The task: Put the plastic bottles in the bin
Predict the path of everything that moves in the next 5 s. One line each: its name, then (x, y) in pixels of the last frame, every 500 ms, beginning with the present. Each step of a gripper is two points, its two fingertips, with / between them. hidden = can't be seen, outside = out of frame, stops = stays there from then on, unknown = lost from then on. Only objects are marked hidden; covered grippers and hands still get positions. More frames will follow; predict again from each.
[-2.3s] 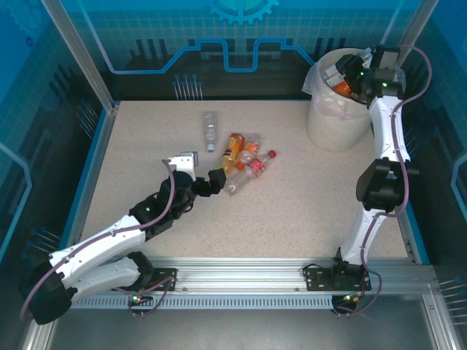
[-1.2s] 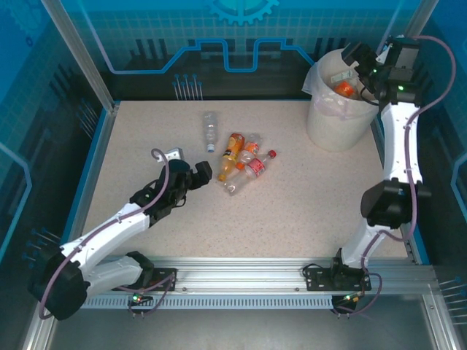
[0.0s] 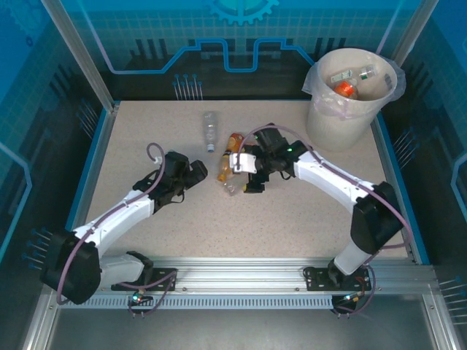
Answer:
clear cola bottle with red cap: (250, 173) (250, 173) (251, 173) (266, 154) (291, 121) (317, 89) (349, 56) (354, 73) (350, 82) (346, 84) (344, 85)
robot's left gripper: (179, 183)/(200, 169) (173, 187)/(194, 173) (173, 190)/(193, 176) (181, 187)/(201, 174) (187, 182)/(206, 170) (190, 180)/(209, 168) (190, 179)/(209, 167) (189, 180)/(208, 168) (190, 181)/(209, 169) (191, 182)/(211, 170) (193, 182)/(214, 171)
robot's right gripper: (244, 186)/(243, 159) (243, 191)/(230, 170) (244, 192)/(234, 177) (246, 191)/(241, 180) (258, 146)/(264, 134) (305, 84)/(318, 77) (352, 33)/(366, 34) (358, 52)/(370, 56) (341, 65)/(361, 70) (336, 67)/(364, 73) (330, 65)/(350, 71)

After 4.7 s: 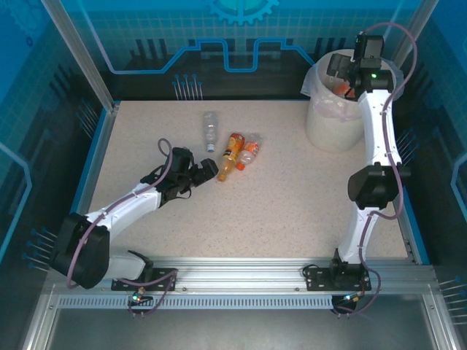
orange juice bottle with yellow cap: (231, 155) (231, 155) (231, 155) (231, 155) (231, 155) (232, 155) (239, 155) (256, 151) (269, 149) (276, 148) (279, 144)
robot's left gripper: (193, 180)/(213, 169) (193, 182)/(214, 171) (203, 171)/(224, 164) (213, 170)/(235, 169) (217, 167)/(237, 169) (223, 168)/(235, 170) (223, 171)/(233, 173) (246, 167)/(254, 169) (264, 165)/(268, 166) (270, 167)/(273, 168) (266, 167)/(273, 169)
robot's right gripper: (336, 65)/(363, 71) (327, 71)/(343, 76) (326, 73)/(346, 79) (331, 78)/(358, 86) (319, 119)/(342, 127) (319, 131)/(342, 139) (306, 135)/(331, 138) (288, 136)/(309, 141) (267, 135)/(284, 139) (268, 131)/(278, 134) (268, 130)/(277, 133)

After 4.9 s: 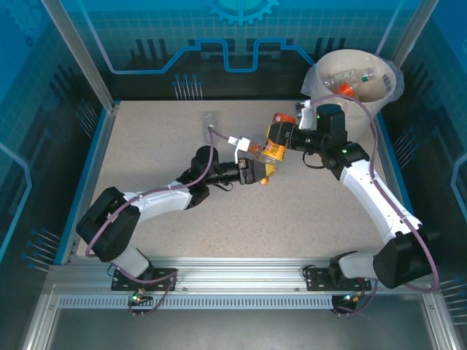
orange juice bottle with yellow cap: (275, 147) (294, 133) (333, 94) (358, 68) (359, 68) (356, 70) (355, 73) (354, 78) (352, 78) (349, 76) (347, 78)
robot's left gripper: (268, 167)/(273, 168) (245, 158)/(260, 163) (216, 163)/(238, 164) (212, 166)/(235, 166) (213, 169)/(235, 168) (213, 171)/(235, 169) (215, 174)/(236, 172) stops
robot's right gripper: (268, 131)/(277, 134) (277, 126)/(287, 127) (337, 76)/(351, 78) (365, 42)/(381, 45) (348, 51)/(363, 53) (352, 58)/(369, 59) (339, 62)/(367, 66) (352, 59)/(379, 68) (354, 78)/(365, 81) (348, 72)/(359, 74) (346, 66)/(359, 69)

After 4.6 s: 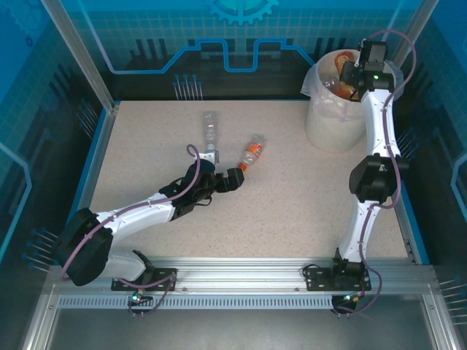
small clear bottle with orange cap: (252, 152) (252, 152) (252, 152) (252, 152) (252, 152) (255, 152) (266, 152) (294, 128) (345, 84) (363, 62) (359, 59)
robot's left gripper: (218, 176)/(240, 173) (218, 176)/(240, 173) (212, 176)/(234, 171) (189, 179)/(212, 170) (180, 186)/(202, 175) (179, 186)/(202, 175) (183, 188)/(205, 177) (194, 184)/(215, 175) (202, 180)/(222, 171) (203, 179)/(223, 170) (196, 161)/(218, 151)
robot's right gripper: (346, 72)/(358, 75) (346, 65)/(360, 68) (301, 87)/(322, 87) (251, 127)/(277, 126) (242, 150)/(266, 154) (246, 153)/(260, 156) (259, 158)/(271, 160) (272, 133)/(283, 135) (346, 80)/(357, 86) (360, 58)/(365, 69) (357, 47)/(362, 66)

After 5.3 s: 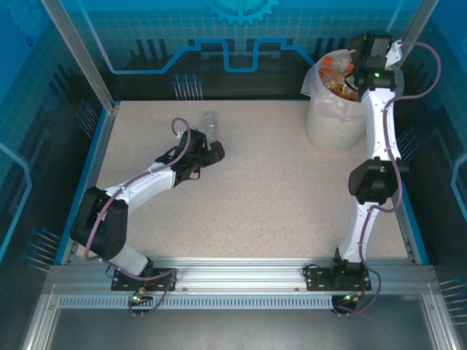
clear bottle with white cap: (210, 131) (210, 131) (210, 131) (210, 131) (210, 131) (211, 136) (214, 146) (243, 159) (266, 165) (275, 165) (276, 161)
robot's left gripper: (195, 159)/(217, 150) (195, 153)/(217, 144) (195, 147)/(217, 139) (196, 145)/(217, 138) (199, 142)/(219, 137) (206, 140)/(218, 137) (210, 155)/(221, 152) (242, 166)/(252, 166) (270, 175)/(278, 180) (273, 169)/(282, 175) (273, 166)/(282, 171)
robot's right gripper: (357, 45)/(366, 71) (360, 46)/(374, 72) (342, 61)/(365, 77) (300, 107)/(324, 110) (292, 125)/(316, 128) (295, 130)/(319, 134) (291, 136)/(314, 140) (284, 138)/(305, 141) (277, 134)/(296, 135) (275, 143)/(294, 144) (267, 147)/(280, 146)

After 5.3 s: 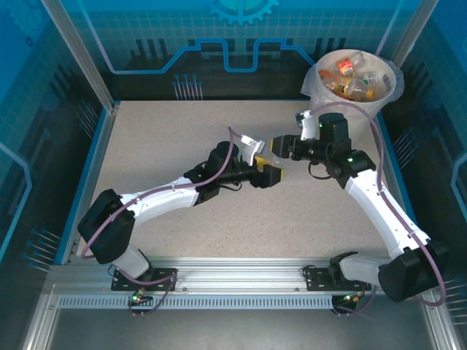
orange juice bottle with yellow cap: (347, 85) (347, 85) (347, 85) (347, 86) (348, 87) (347, 85) (346, 79) (347, 76) stops
clear bottle with white cap: (277, 160) (340, 107) (389, 70) (386, 82) (390, 87) (378, 90) (372, 89) stops
robot's left gripper: (271, 164)/(283, 171) (248, 159)/(269, 167) (238, 165)/(260, 171) (236, 165)/(258, 169) (235, 166)/(256, 169) (234, 168)/(255, 170) (229, 171)/(251, 171) (227, 171)/(249, 171) (171, 158)/(196, 152) (124, 176)/(151, 168) (144, 166)/(169, 162)
robot's right gripper: (272, 143)/(283, 143) (356, 81)/(372, 87) (394, 57)/(408, 69) (399, 82)/(405, 98) (400, 78)/(407, 92) (375, 71)/(389, 80) (358, 73)/(376, 83) (362, 67)/(387, 83) (379, 97)/(406, 115) (342, 166)/(366, 178) (303, 167)/(327, 164)

